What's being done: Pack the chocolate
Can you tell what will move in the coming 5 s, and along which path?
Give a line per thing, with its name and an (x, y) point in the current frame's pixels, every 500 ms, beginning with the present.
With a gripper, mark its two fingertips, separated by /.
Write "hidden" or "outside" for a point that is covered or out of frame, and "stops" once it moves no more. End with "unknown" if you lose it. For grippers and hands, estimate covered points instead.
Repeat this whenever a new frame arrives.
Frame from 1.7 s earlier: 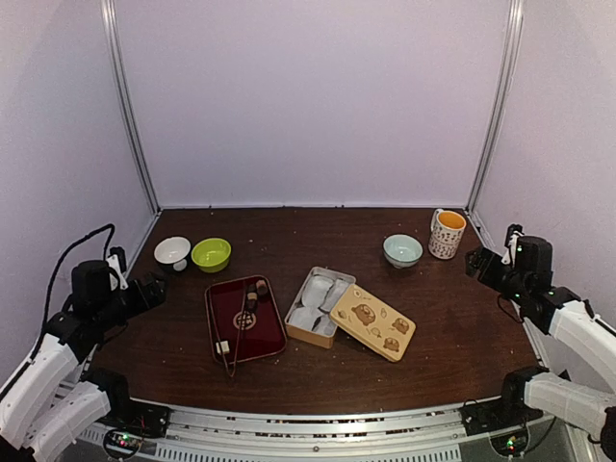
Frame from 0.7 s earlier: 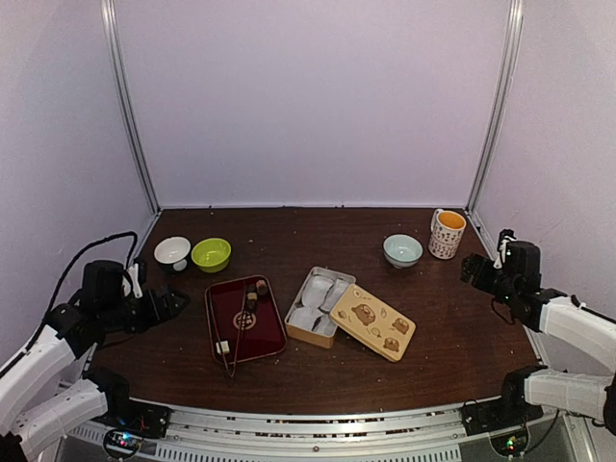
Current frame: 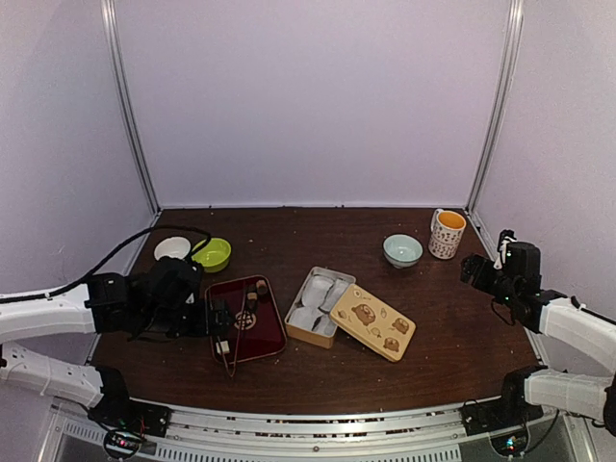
yellow bear-print tin lid: (372, 321) (372, 321) (372, 321) (372, 321) (372, 321) (372, 321) (372, 321) (370, 318) (372, 315) (372, 309) (374, 303)
robot's left gripper: (197, 322)/(235, 319) (196, 328)/(237, 325) (204, 327)/(246, 326) (266, 300)/(304, 304) (312, 305)/(342, 307) (319, 312)/(345, 313) (330, 314)/(348, 313) (334, 313)/(345, 312) (343, 293)/(348, 294) (364, 277)/(369, 280) (376, 291)/(380, 296)
robot's right gripper: (463, 261)/(492, 273) (462, 261)/(492, 274) (455, 262)/(485, 273) (412, 275)/(442, 277) (401, 320)/(426, 328) (395, 335)/(416, 345) (388, 336)/(404, 346) (386, 334)/(401, 344) (390, 324)/(408, 335) (408, 292)/(433, 303) (416, 303)/(441, 318)

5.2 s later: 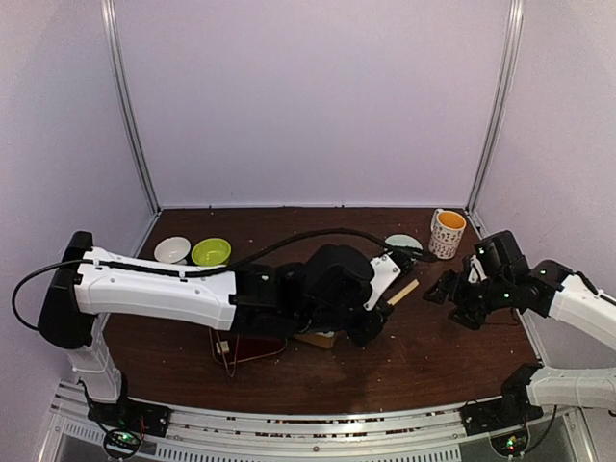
yellow bear-print tin lid: (384, 305) hidden hidden (401, 327) (409, 315) (406, 303) (397, 304) stops
robot's left gripper: (386, 305)/(390, 310) (402, 333)/(405, 338) (415, 336)/(417, 342) (416, 339)/(424, 357) (404, 329)/(418, 356) (332, 260)/(358, 278) (266, 283)/(296, 299) (227, 299)/(268, 311) (212, 317)/(252, 319) (211, 332)/(251, 332) (216, 337)/(252, 337)
robot's right gripper: (424, 296)/(448, 315) (433, 289)/(455, 309) (429, 314)/(444, 328) (429, 321)/(432, 324) (433, 316)/(435, 318) (431, 297)/(436, 302) (419, 308)/(429, 316) (430, 298)/(445, 304) (444, 266)/(465, 270) (450, 264)/(481, 268) (462, 253)/(496, 259)

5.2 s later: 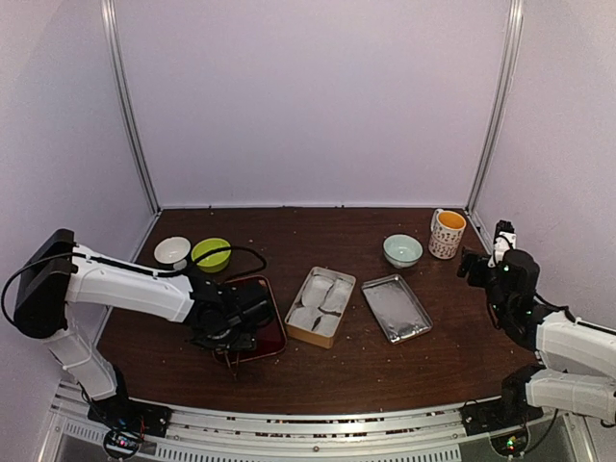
metal tongs: (229, 328) (230, 326) (228, 318) (230, 302) (244, 285) (252, 284) (240, 294) (220, 307) (224, 316) stops
robot's left gripper: (218, 338)/(248, 338) (222, 333)/(241, 334) (218, 321)/(237, 322) (218, 306)/(238, 308) (225, 283)/(245, 287) (237, 296)/(255, 299) (222, 304)/(241, 306) (201, 314)/(220, 316) (203, 325)/(222, 329) (214, 324)/(232, 329) (213, 322)/(226, 326)

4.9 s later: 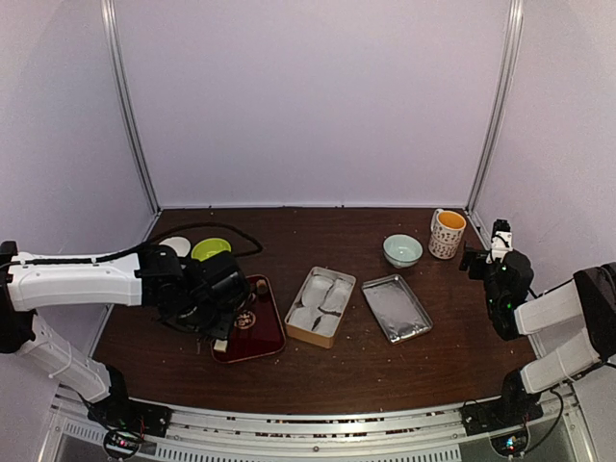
metal tongs: (227, 317) (225, 315) (226, 308) (249, 298) (280, 290) (287, 287) (288, 287) (272, 282) (232, 305) (225, 310) (224, 312)
dark rounded chocolate: (250, 304) (248, 301) (252, 289) (282, 277) (315, 275) (319, 284) (319, 298) stops
robot's left gripper: (214, 322)/(227, 326) (213, 322)/(225, 325) (209, 312)/(221, 314) (236, 302)/(247, 304) (270, 296)/(281, 298) (281, 291)/(291, 294) (273, 289)/(289, 295) (254, 280)/(269, 285) (214, 311)/(229, 316) (206, 318)/(221, 322) (206, 316)/(221, 320)

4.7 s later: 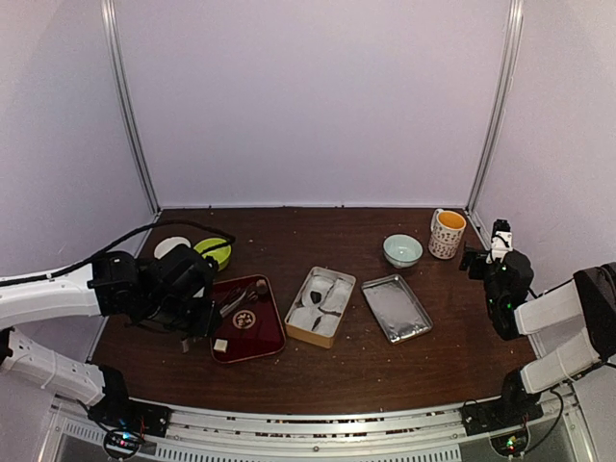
metal tongs: (223, 312) (224, 312) (226, 308) (223, 301) (237, 291) (277, 288) (301, 293) (306, 293) (290, 280) (252, 282) (236, 294)
light brown chocolate: (252, 296) (252, 296) (252, 295) (249, 288) (269, 275) (314, 272) (337, 279) (340, 284) (345, 296) stops
robot's left gripper: (205, 318)/(220, 321) (209, 319)/(223, 323) (217, 314)/(230, 318) (214, 310)/(224, 313) (225, 295)/(235, 297) (273, 291)/(282, 294) (292, 298)/(301, 301) (294, 298)/(305, 301) (282, 287)/(294, 290) (233, 289)/(245, 292) (222, 298)/(234, 302)

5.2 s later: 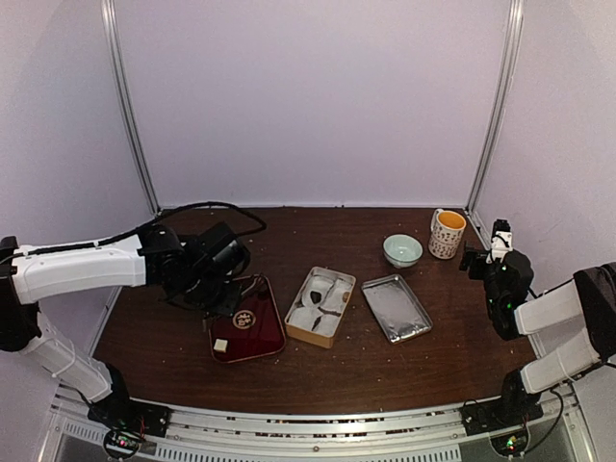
metal tongs: (235, 297) (238, 301) (240, 301) (239, 300) (239, 292) (243, 292) (253, 302) (264, 315) (255, 303) (222, 291) (218, 300)
dark heart-shaped chocolate: (262, 291) (262, 291) (262, 291) (260, 289) (269, 279) (282, 276) (296, 290) (304, 313) stops
robot's left gripper: (224, 302)/(236, 306) (226, 306)/(239, 310) (230, 308)/(243, 312) (233, 307)/(243, 310) (230, 295)/(240, 297) (230, 292)/(239, 294) (242, 303)/(251, 306) (251, 321)/(262, 326) (239, 308)/(253, 314) (204, 297)/(219, 300) (209, 307)/(224, 311)

